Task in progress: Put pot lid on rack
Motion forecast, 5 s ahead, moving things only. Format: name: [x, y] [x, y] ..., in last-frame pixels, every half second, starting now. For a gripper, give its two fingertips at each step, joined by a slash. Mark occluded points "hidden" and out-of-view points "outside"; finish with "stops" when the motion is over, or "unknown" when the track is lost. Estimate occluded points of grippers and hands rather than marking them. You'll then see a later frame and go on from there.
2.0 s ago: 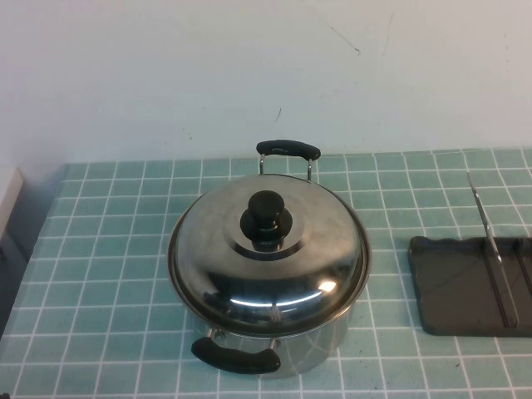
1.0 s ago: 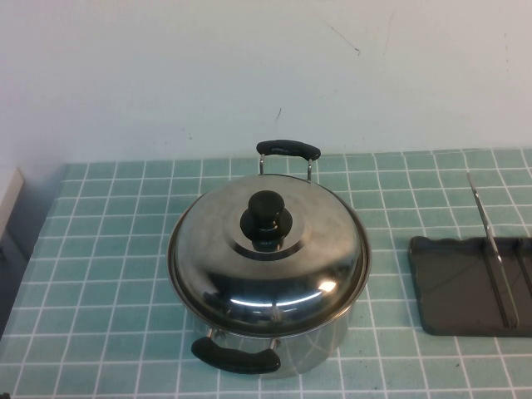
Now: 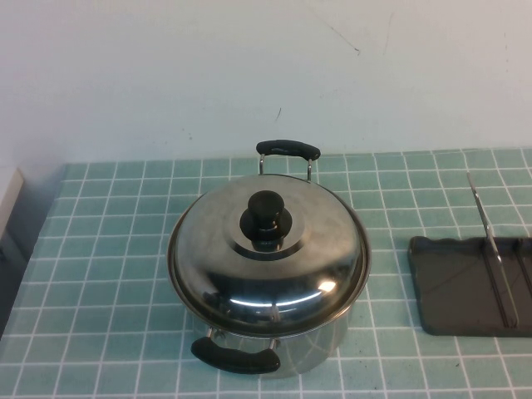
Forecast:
steel pot lid with black knob: [269, 251] [269, 251] [269, 251] [280, 230] [291, 208] [332, 198] [366, 206] [402, 150] [419, 162] [440, 169] [479, 155]
robot's left gripper: outside [122, 203]/[128, 207] [239, 158]/[301, 185] [257, 185]/[312, 202] [270, 182]/[298, 188] [292, 113]/[319, 118] [317, 116]/[342, 120] [338, 45]/[366, 49] [359, 65]/[387, 72] [376, 130]/[407, 141] [289, 149]/[330, 162]
robot's right gripper: outside outside outside outside outside outside outside outside [521, 174]/[530, 189] [452, 156]/[458, 157] [494, 139]/[505, 137]

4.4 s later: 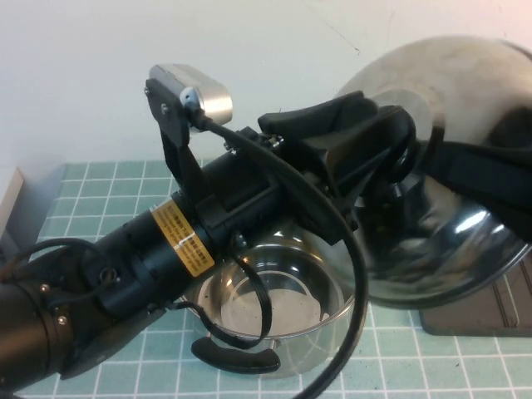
steel pot lid with black knob: [432, 171] [471, 158] [510, 145] [525, 158] [525, 190] [524, 209] [522, 225] stops
robot's left gripper: [384, 116]/[412, 128] [318, 149]/[367, 166] [226, 190]/[228, 190] [225, 196]/[225, 196] [224, 196]/[225, 196] [224, 196]/[225, 196] [209, 205]/[210, 205] [106, 189]/[107, 189] outside outside outside
robot's right gripper: [452, 159]/[463, 163] [478, 142]/[488, 140] outside [501, 194]/[514, 189] [511, 223]/[524, 219] [504, 235]/[519, 229] outside outside outside outside outside

